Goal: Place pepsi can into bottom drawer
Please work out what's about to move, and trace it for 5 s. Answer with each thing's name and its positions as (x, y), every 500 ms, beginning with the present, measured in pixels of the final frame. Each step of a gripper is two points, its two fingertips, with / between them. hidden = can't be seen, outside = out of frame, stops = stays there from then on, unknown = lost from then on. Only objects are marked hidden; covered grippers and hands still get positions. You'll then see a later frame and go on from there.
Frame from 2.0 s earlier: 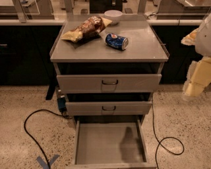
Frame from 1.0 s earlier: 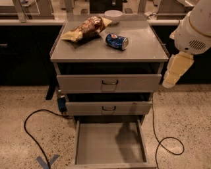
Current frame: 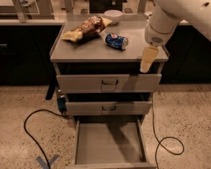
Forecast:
robot gripper: (144, 71)/(148, 31) (140, 67)/(145, 30) (135, 61)/(140, 27) (127, 55)/(133, 26) (120, 52)/(126, 27) (116, 51)/(122, 27) (111, 50)/(118, 27) (108, 51)/(115, 28) (107, 52)/(115, 29) (106, 53)/(114, 31) (107, 54)/(114, 33)

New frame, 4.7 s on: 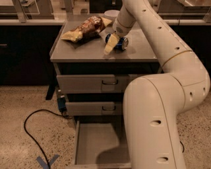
blue pepsi can: (117, 42) (116, 42) (114, 43) (111, 44) (114, 45) (120, 46) (124, 48) (125, 49) (127, 53) (132, 62) (130, 85)
robot gripper: (106, 53)/(114, 31) (107, 55)/(114, 34) (108, 54)/(114, 37) (110, 52)/(113, 40) (114, 53)/(118, 40) (122, 54)/(125, 39) (127, 57)/(129, 39) (129, 59)/(130, 40) (130, 63)/(133, 44) (135, 74)/(137, 56) (132, 96)/(134, 79)

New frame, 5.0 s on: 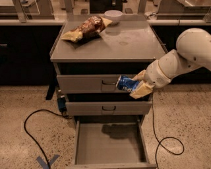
blue pepsi can: (130, 85) (128, 92) (126, 99) (124, 111) (122, 125) (121, 132) (121, 135) (119, 138) (114, 142) (109, 139) (107, 138)
robot gripper: (132, 96)/(134, 79) (131, 103)/(132, 86) (129, 110)/(130, 93) (126, 122)/(129, 106) (123, 135)/(128, 121) (121, 143)/(127, 130) (121, 145)/(127, 133) (119, 149)/(125, 136) (113, 152)/(119, 140) (108, 147)/(114, 137) (106, 146)/(112, 137)

